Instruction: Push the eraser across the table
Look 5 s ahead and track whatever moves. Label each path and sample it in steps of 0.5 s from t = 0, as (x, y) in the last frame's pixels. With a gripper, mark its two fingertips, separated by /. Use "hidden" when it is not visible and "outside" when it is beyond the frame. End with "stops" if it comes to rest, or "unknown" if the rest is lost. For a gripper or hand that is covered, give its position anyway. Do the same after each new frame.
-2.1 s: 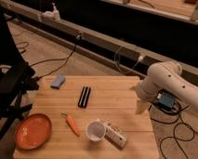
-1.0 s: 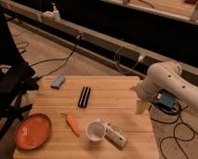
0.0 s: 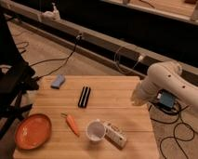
black and white striped eraser: (84, 97) (84, 97) (84, 97) (84, 97) (84, 97) (84, 97) (81, 97) (77, 97) (74, 97) stops
robot's right gripper: (135, 107)/(132, 99) (124, 97)/(123, 96) (109, 96)/(108, 95) (108, 97)/(108, 96) (101, 96)/(101, 95) (95, 97)/(95, 96) (89, 97)/(89, 96) (83, 97)/(82, 96) (73, 97)/(73, 96) (69, 97)/(68, 96) (78, 93)/(78, 92)

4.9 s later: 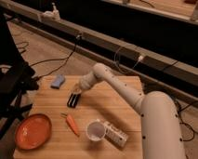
black and white striped eraser: (74, 97) (74, 97) (74, 97) (70, 97) (69, 97) (69, 97) (69, 97) (68, 98) (66, 98) stops
robot's right gripper: (75, 93)/(75, 92) (84, 95)/(83, 94) (78, 97)/(77, 96) (72, 98)/(72, 97) (66, 97)/(66, 96) (66, 97)/(65, 96) (75, 96)/(74, 95) (74, 98)/(74, 97) (64, 101)/(64, 100) (60, 101)/(59, 99) (62, 105)/(57, 95)

